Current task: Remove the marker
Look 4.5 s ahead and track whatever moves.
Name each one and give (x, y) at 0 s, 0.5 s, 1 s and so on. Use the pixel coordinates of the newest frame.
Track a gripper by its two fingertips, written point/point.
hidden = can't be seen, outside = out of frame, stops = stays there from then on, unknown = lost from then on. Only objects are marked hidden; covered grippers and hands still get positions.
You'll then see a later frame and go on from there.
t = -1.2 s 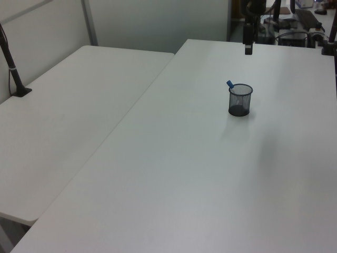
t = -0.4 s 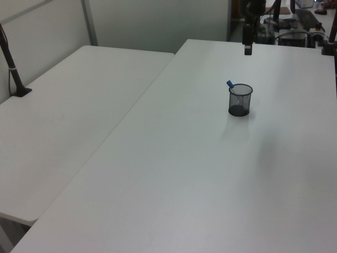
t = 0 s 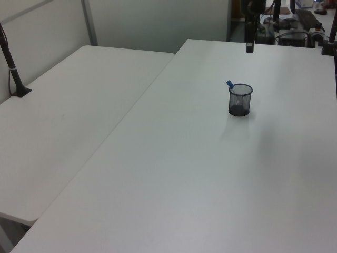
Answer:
white marker with blue cap: (237, 96) (237, 96) (237, 96) (237, 96) (238, 96) (238, 92) (239, 80) (240, 80) (235, 116) (228, 132)
gripper: (254, 41)/(250, 52) (244, 51)/(240, 62) (236, 70)/(233, 77) (233, 80)/(231, 86) (232, 84)/(231, 87) (232, 82)/(231, 84) (234, 57)/(233, 59) (233, 66)/(232, 69) (229, 109)/(229, 112) (223, 112)/(220, 122)

